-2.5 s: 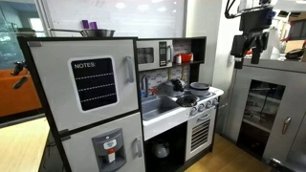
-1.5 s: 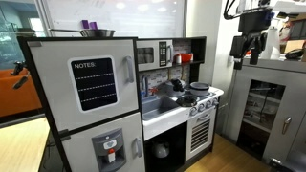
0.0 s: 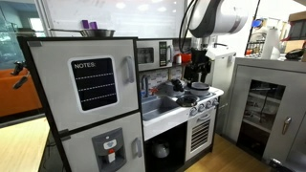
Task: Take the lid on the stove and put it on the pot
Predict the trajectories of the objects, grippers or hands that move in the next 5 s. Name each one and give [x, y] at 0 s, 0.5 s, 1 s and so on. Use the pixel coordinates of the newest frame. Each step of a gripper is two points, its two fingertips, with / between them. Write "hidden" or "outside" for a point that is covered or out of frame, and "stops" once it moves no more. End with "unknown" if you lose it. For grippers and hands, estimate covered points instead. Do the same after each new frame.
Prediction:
gripper: [202, 81]/[190, 86] [196, 86]/[185, 91] [196, 86]/[185, 91] [195, 89]/[184, 95] [193, 90]/[183, 95] [192, 91]/[182, 96] [192, 92]/[182, 96] [192, 93]/[182, 98] stops

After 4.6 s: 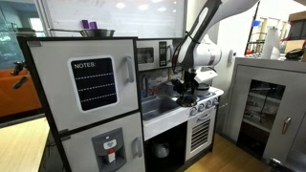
glass lid with black knob: [187, 101] [187, 101] [186, 100] [186, 100] [187, 100] [190, 98] [194, 95] [197, 91] [199, 85] [198, 81] [196, 79]
gripper: [191, 94]/[182, 98] [191, 96]/[182, 100] [187, 96]/[182, 99] [186, 96]/[183, 98] [187, 96]/[184, 98] [191, 99]/[188, 101] [196, 98]/[193, 100] [199, 88]/[195, 90] [200, 79]/[197, 81] [199, 74]/[195, 75] [197, 74]/[193, 75]

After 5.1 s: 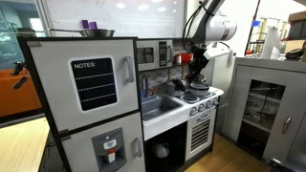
gripper: [197, 74]/[193, 75] [197, 74]/[193, 75] [198, 74]/[194, 75] [202, 71]/[198, 72] [202, 72]/[198, 73] [203, 73]/[200, 74] [203, 73]/[199, 74] [202, 74]/[198, 75] [202, 76]/[198, 77] stops

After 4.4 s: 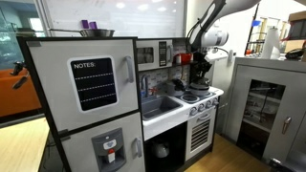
gripper: [202, 77]/[199, 78] [202, 78]/[198, 79] [201, 79]/[198, 80] [202, 80]/[198, 81] [202, 80]/[198, 81] [202, 80]/[197, 81] [205, 78]/[195, 81] [205, 74]/[195, 77] [210, 71]/[200, 73] [223, 72]/[212, 74] [235, 74]/[223, 77]

